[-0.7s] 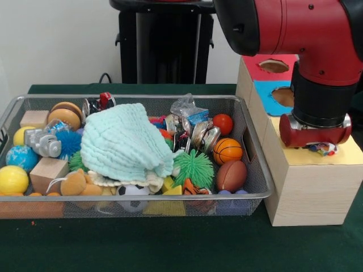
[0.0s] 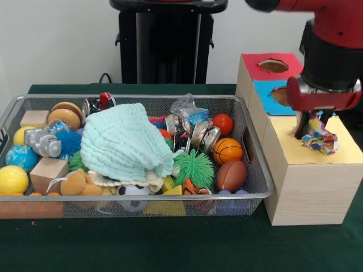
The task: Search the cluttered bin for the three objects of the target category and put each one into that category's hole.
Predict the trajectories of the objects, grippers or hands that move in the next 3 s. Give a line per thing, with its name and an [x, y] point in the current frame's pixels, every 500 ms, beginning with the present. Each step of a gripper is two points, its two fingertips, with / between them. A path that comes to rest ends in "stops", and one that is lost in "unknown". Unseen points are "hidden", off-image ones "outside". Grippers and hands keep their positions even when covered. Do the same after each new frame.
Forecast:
polka-dot cloth: [319, 137] [322, 121] [322, 130] stops
robot gripper: [299, 138]/[318, 138] [314, 101]/[346, 101] [324, 109]/[335, 110] [321, 110]/[332, 111] [308, 110]/[343, 111] [313, 109]/[338, 110] [319, 107]/[330, 108]

